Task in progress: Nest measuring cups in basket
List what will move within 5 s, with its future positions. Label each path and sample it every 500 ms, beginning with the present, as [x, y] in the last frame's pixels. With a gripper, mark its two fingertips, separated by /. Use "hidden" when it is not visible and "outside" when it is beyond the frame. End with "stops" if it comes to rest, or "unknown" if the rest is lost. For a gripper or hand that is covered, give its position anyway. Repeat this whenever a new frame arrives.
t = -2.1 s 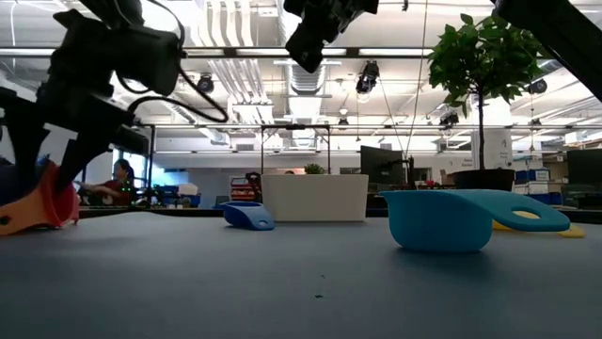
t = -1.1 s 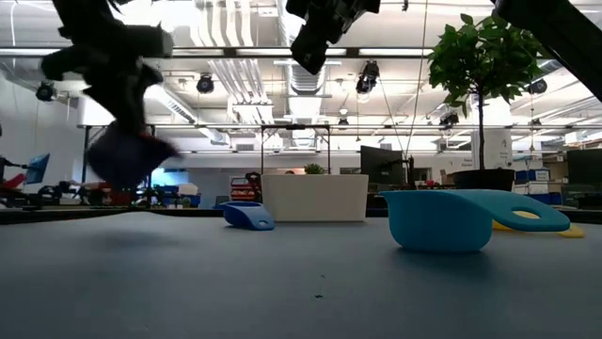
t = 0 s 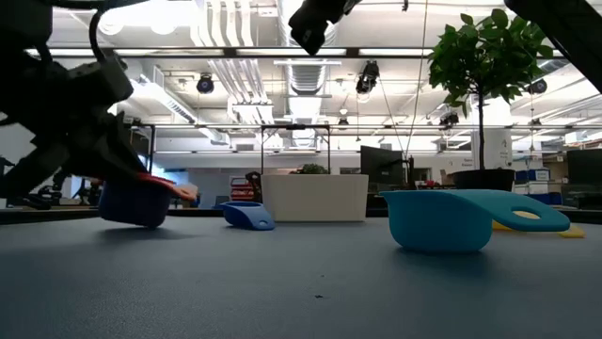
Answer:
robot's left gripper: [144, 176]/[140, 182] [141, 172]/[134, 184] [127, 102]/[123, 103] [102, 146]/[102, 146] [104, 169]/[104, 169] [116, 192]/[116, 192] [146, 192]/[146, 192] [155, 156]/[155, 156] [149, 157]/[149, 157] [140, 173]/[140, 173] [147, 180]/[147, 180]
robot's right gripper: [291, 15]/[291, 15] [290, 14]/[290, 14] [262, 32]/[262, 32] [281, 67]/[281, 67] [297, 71]/[297, 71] [305, 87]/[305, 87] [305, 88]/[305, 88] [280, 109]/[280, 109] [231, 130]/[231, 130] [201, 153]/[201, 153] [184, 169]/[184, 163]

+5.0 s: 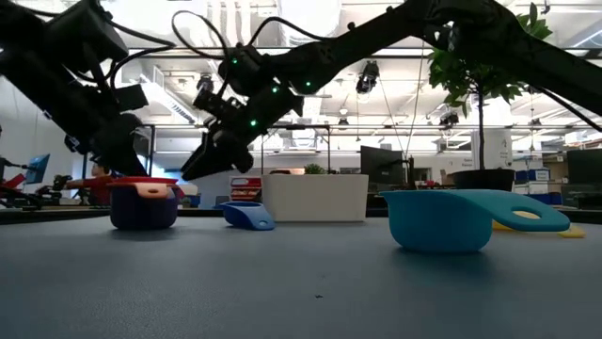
purple measuring cup: [145, 207] [145, 207] [145, 207] [141, 204] [137, 201] [134, 199] [133, 201] stops
orange measuring cup: [145, 201] [145, 201] [145, 201] [141, 197] [136, 193] [133, 191] stops
robot's left gripper: [147, 180]/[147, 180] [149, 181]/[149, 181] [153, 180]/[153, 180] [153, 180]/[153, 180] [153, 179]/[153, 179] [163, 161]/[163, 161] [155, 133]/[155, 133] [68, 148]/[68, 148] [67, 207]/[67, 207] [109, 199]/[109, 199] [111, 199]/[111, 199]
robot's right gripper: [184, 169]/[184, 163] [182, 176]/[180, 166] [176, 184]/[175, 172] [170, 181]/[170, 175] [173, 183]/[173, 181] [173, 183]/[172, 181] [174, 183]/[174, 181] [175, 183]/[175, 180] [178, 182]/[177, 180] [174, 183]/[173, 180] [178, 190]/[176, 180]

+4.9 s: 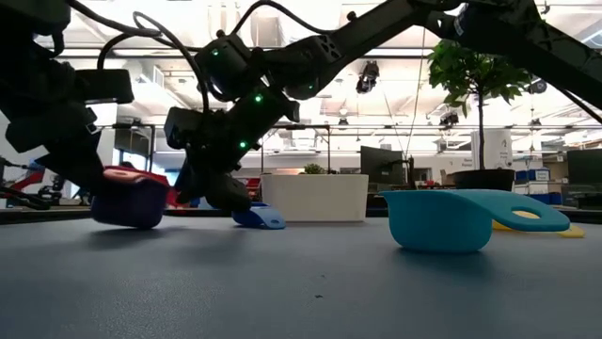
robot's left gripper: [111, 199]/[111, 199] [98, 203]/[98, 203] [122, 141]/[122, 141] [144, 137]/[144, 137] [158, 159]/[158, 159] [157, 173]/[157, 173] [154, 182]/[154, 182] [157, 173]/[157, 173] [151, 189]/[151, 189] [160, 188]/[160, 188] [164, 178]/[164, 178]
robot's right gripper: [178, 191]/[176, 183] [192, 173]/[189, 163] [196, 148]/[196, 147] [224, 121]/[224, 121] [198, 151]/[198, 151] [176, 158]/[176, 158] [158, 186]/[158, 186] stops

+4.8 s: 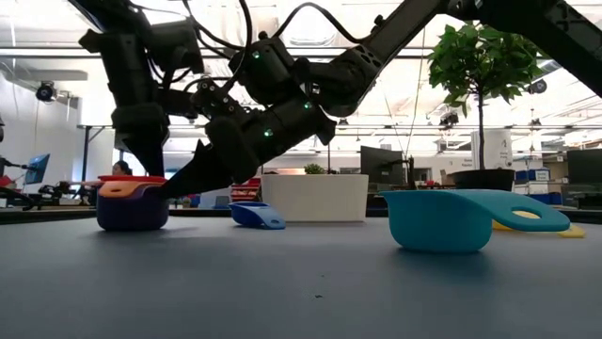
orange measuring cup: [131, 200] [131, 200] [131, 200] [131, 200] [131, 200] [131, 200] [132, 199] [128, 199] [123, 199] [120, 200] [118, 200]
red measuring cup: [141, 192] [141, 192] [141, 192] [141, 192] [142, 192] [142, 192] [147, 191] [149, 190] stops
robot's left gripper: [162, 183]/[162, 183] [165, 182]/[165, 182] [163, 163]/[163, 163] [112, 120]/[112, 120] [88, 180]/[88, 180] [86, 204]/[86, 204] [108, 207]/[108, 207] [107, 209]/[107, 209] [77, 203]/[77, 203] [70, 181]/[70, 181] [49, 144]/[49, 144]
robot's right gripper: [155, 184]/[155, 184] [148, 185]/[148, 185] [151, 186]/[151, 186] [189, 180]/[189, 180] [192, 151]/[192, 151] [173, 175]/[173, 175] [179, 190]/[179, 190] [191, 188]/[191, 188] [201, 188]/[201, 188] stops

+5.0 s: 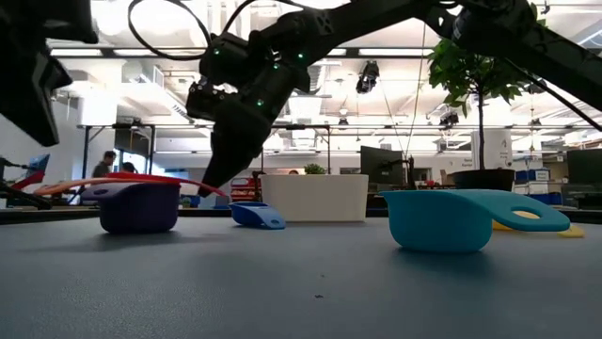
orange measuring cup: [118, 200] [120, 200] [130, 199] [137, 199] [137, 199] [141, 199] stops
red measuring cup: [153, 190] [152, 190] [146, 190] [140, 189] [140, 189] [142, 192] stops
robot's left gripper: [49, 144]/[49, 144] [57, 193]/[57, 193] [79, 195]/[79, 195] [102, 180]/[102, 180] [105, 198]/[105, 198] [135, 190]/[135, 190] [121, 108]/[121, 108] [158, 11]/[158, 11] [151, 29]/[151, 29] [149, 24]/[149, 24] [147, 21]/[147, 21]
robot's right gripper: [200, 185]/[200, 185] [205, 188]/[205, 188] [194, 187]/[194, 187] [186, 185]/[186, 185] [187, 181]/[187, 181] [173, 178]/[173, 178] [224, 151]/[224, 151] [289, 101]/[289, 101] [344, 96]/[344, 96] [410, 78]/[421, 87] [469, 104]/[520, 118]

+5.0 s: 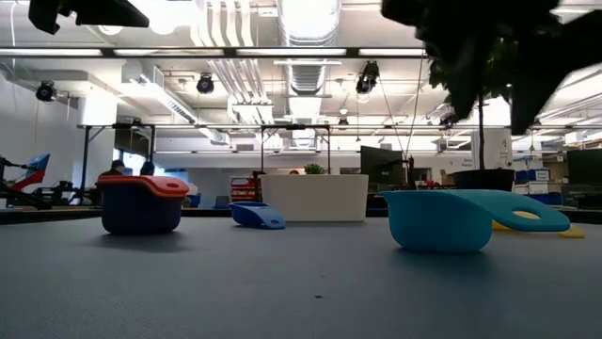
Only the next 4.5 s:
teal measuring cup: [461, 218] [461, 218] [461, 218] [389, 163] [318, 114] [247, 90] [206, 103] [172, 125] [163, 143] [158, 154]
robot's right gripper: [469, 104]/[520, 118] [462, 175]/[508, 188] [448, 207]/[473, 213] [458, 199]/[458, 199] [332, 118]/[332, 118] [263, 96]/[263, 96] [210, 110]/[210, 110] [181, 120]/[181, 120] [166, 130]/[166, 130] [161, 136]/[166, 140]

